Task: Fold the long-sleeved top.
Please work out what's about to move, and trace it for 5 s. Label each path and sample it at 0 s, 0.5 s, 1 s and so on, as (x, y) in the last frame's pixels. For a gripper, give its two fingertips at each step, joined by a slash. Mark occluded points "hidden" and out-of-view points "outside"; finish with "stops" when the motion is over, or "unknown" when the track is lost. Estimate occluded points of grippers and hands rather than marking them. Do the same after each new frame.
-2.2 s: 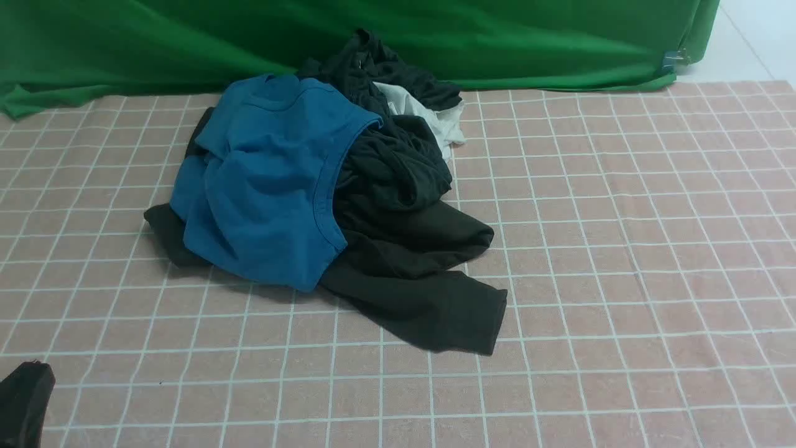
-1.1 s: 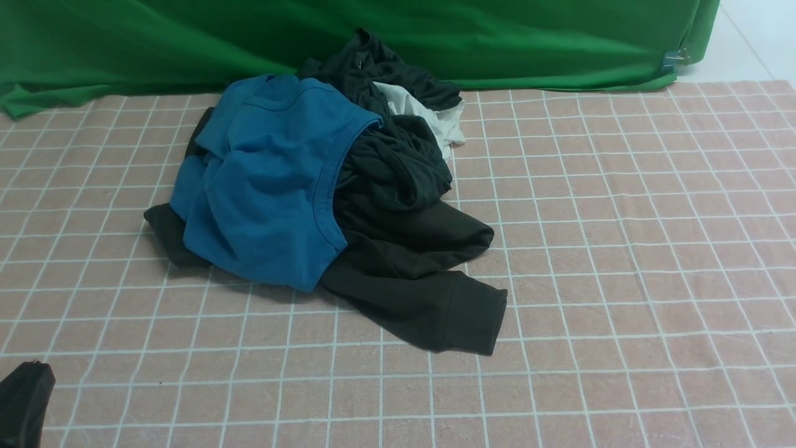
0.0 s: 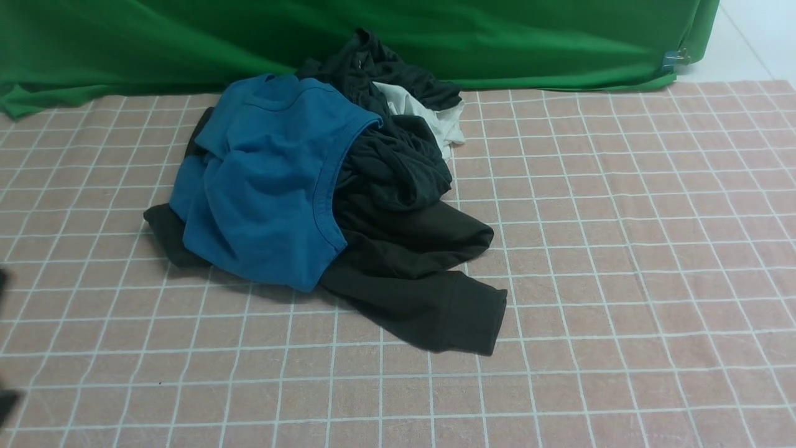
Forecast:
blue shirt: (265, 178) (265, 178) (265, 178) (265, 178) (265, 179) (265, 182) (265, 188) (242, 128) (209, 68) hidden (10, 224)
dark teal garment: (382, 124) (382, 124) (382, 124) (382, 124) (382, 124) (382, 125) (384, 128) (359, 103) (250, 88) (157, 114) (224, 152)
left gripper: outside (177, 208)/(182, 224) (225, 228)/(230, 241) (247, 202)/(250, 217) (297, 150)/(289, 175) (340, 114)/(326, 144) (359, 139)/(353, 153) (351, 100)/(345, 109) outside outside (25, 115)/(15, 122)
right gripper: outside outside outside (766, 271)/(774, 246) (712, 282)/(726, 251) (668, 287)/(687, 251) (663, 268)/(684, 233) (661, 256)/(681, 221) (659, 248)/(680, 213) (660, 255)/(681, 220) (662, 265)/(682, 230)

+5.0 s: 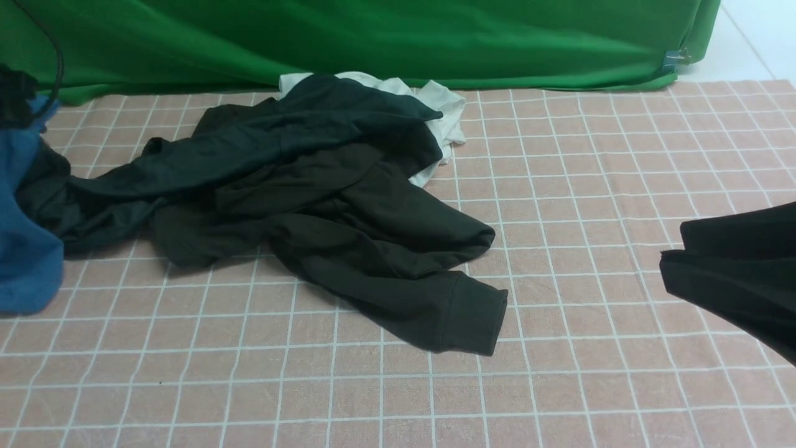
blue shirt: (10, 224) (31, 209) (31, 209) (31, 209) (24, 213) (19, 222) stops
dark teal garment: (224, 152) (234, 152) (227, 148) (220, 145) (132, 139) (74, 162) (82, 177) stops
left gripper: (25, 115)/(15, 122) (206, 70)/(189, 85) (238, 80)/(224, 92) (269, 90)/(260, 99) (153, 56)/(144, 63) (16, 118)/(5, 127) (22, 124)/(8, 134) (211, 111)/(188, 126) (414, 238)/(386, 264) (488, 328)/(467, 351) (455, 307)/(446, 316)
right gripper: (662, 265)/(682, 230) (660, 260)/(680, 224) (661, 263)/(681, 228) (661, 265)/(682, 231) (661, 260)/(681, 226) (659, 257)/(680, 223) (660, 259)/(681, 224) (667, 272)/(687, 236) (707, 275)/(721, 250) (739, 276)/(749, 261) (725, 281)/(735, 266)

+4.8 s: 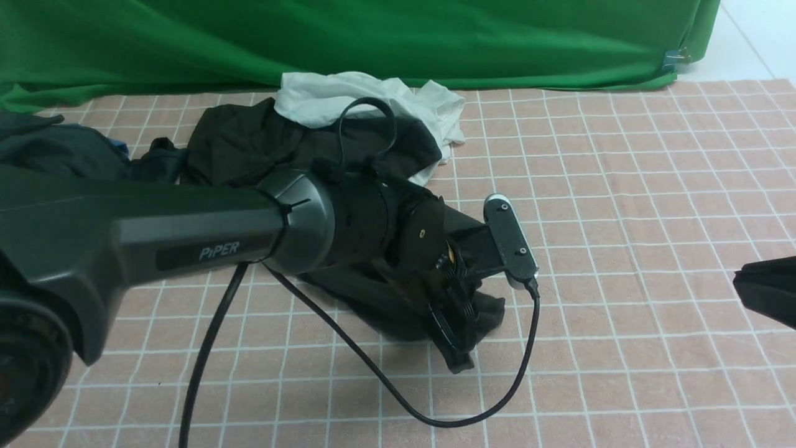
dark grey long-sleeved top: (336, 221) (321, 205) (300, 219) (275, 233) (249, 246) (249, 251) (254, 214) (398, 131) (438, 215) (392, 217) (288, 163)
left gripper: (478, 331)/(469, 340) (420, 271)/(412, 280) (203, 323)/(193, 332) outside outside outside outside outside outside outside outside
right gripper: (734, 284)/(744, 269) (713, 276)/(721, 261) (597, 257)/(605, 242) (508, 242)/(507, 226) (425, 229)/(413, 212) (423, 258)/(414, 251) (451, 62)/(445, 53) outside (565, 25)/(558, 15) outside outside

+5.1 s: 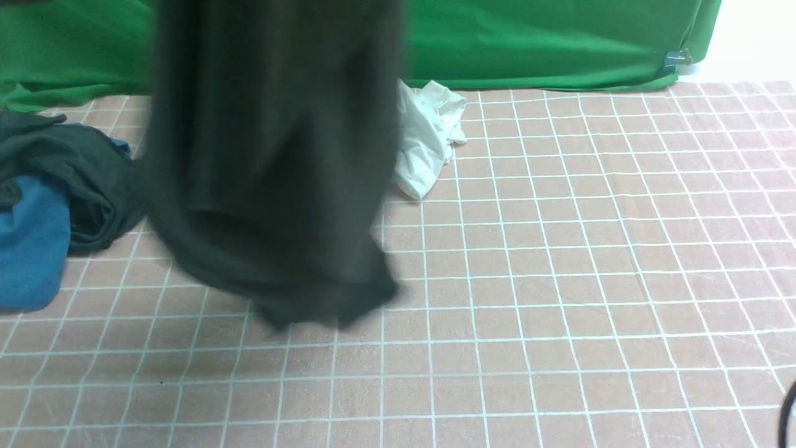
dark grey long-sleeved top: (274, 156) (242, 195) (343, 257) (409, 297) (405, 294) (400, 290) (399, 288) (418, 287) (470, 295) (519, 312) (568, 330)
left gripper: outside outside outside (620, 427)/(600, 433) (434, 384)/(422, 393) (248, 340)/(244, 352) (160, 318)/(160, 331) (153, 308)/(153, 321) (161, 294)/(163, 308) (200, 287)/(203, 300) (239, 280)/(243, 293)
right gripper: outside outside outside (684, 88)/(672, 75) (535, 231)/(516, 217) (386, 375)/(361, 359) (315, 438)/(299, 430) (403, 390)/(394, 382) (562, 311)/(553, 301) outside outside

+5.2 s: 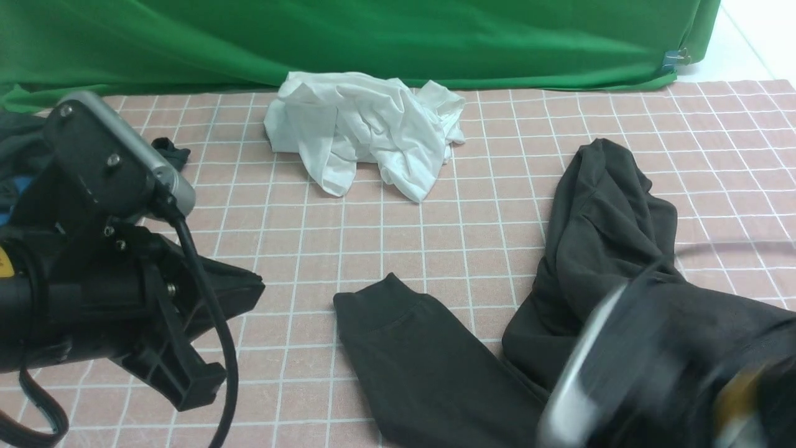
dark grey long-sleeved top: (591, 339) (612, 334) (632, 329) (653, 324) (650, 320) (625, 307) (516, 253) (407, 200) (342, 168) (374, 228) (421, 322)
left gripper: (257, 276)/(261, 290) (269, 280)/(272, 295) (280, 285)/(283, 299) (291, 289)/(294, 304) (449, 318)/(435, 348) (575, 342)/(547, 383) outside outside outside outside outside

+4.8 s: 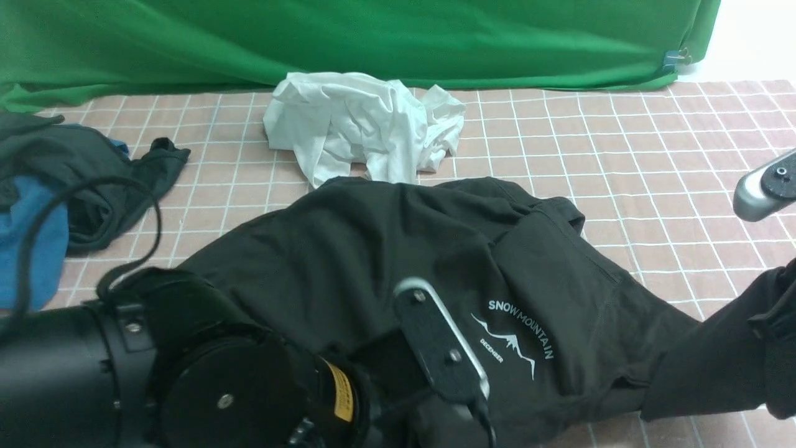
left gripper: (435, 442)/(423, 447) outside (275, 380)/(246, 386) (316, 356)/(300, 353) (342, 343)/(328, 340) (290, 289)/(271, 293) (275, 344)/(258, 364) (274, 351)/(259, 387) (287, 345)/(270, 380) (283, 363)/(275, 375) (271, 363)/(264, 373)
right gripper: (761, 289)/(766, 276) (748, 265)/(755, 252) (741, 266)/(749, 254) (732, 268)/(739, 255) (726, 271)/(734, 259) stops

